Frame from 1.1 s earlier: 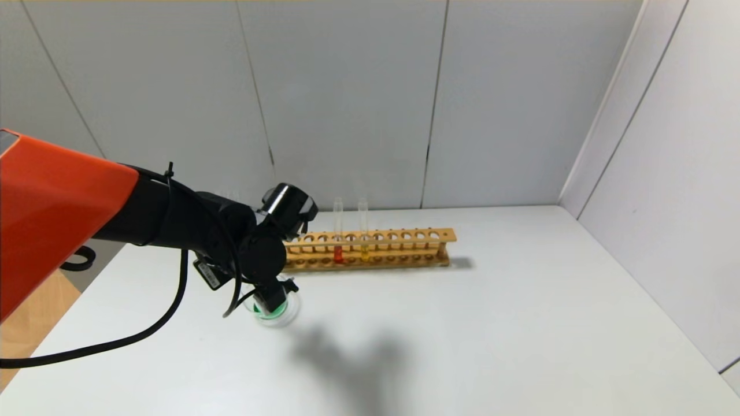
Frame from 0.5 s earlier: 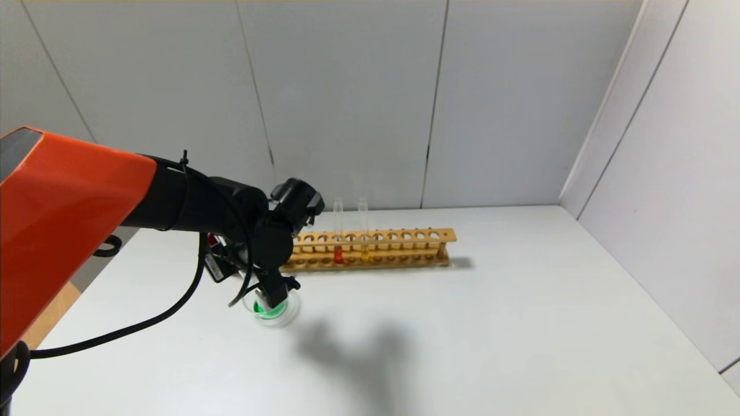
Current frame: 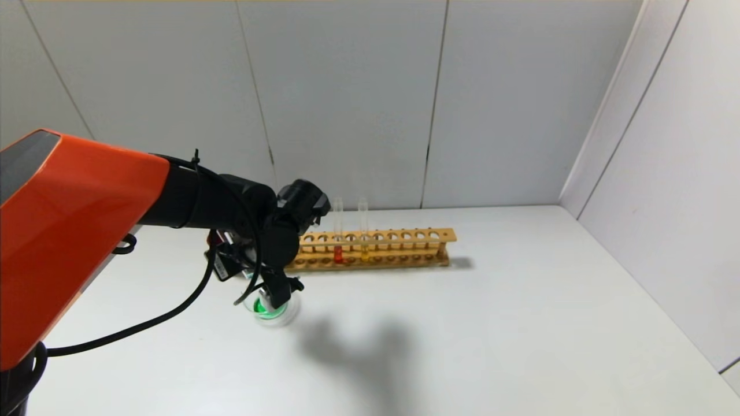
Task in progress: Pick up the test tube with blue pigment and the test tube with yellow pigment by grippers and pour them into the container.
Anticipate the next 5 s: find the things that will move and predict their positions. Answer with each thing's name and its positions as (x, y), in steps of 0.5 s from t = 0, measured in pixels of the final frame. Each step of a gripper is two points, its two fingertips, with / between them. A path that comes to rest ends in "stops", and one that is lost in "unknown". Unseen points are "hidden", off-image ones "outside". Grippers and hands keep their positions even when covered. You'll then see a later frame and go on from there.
clear test tube: (243, 267) (213, 249) (183, 231) (169, 207) (208, 176) (217, 191) (221, 210) (224, 222) stops
robot's left gripper: (239, 243)/(232, 248) (239, 234)/(232, 240) (181, 214)/(180, 224) (176, 176)/(187, 181) (207, 152)/(216, 153) (212, 168)/(220, 168) (215, 182)/(222, 182) (215, 190)/(230, 190) (171, 153)/(222, 154) outside/(65, 94) outside

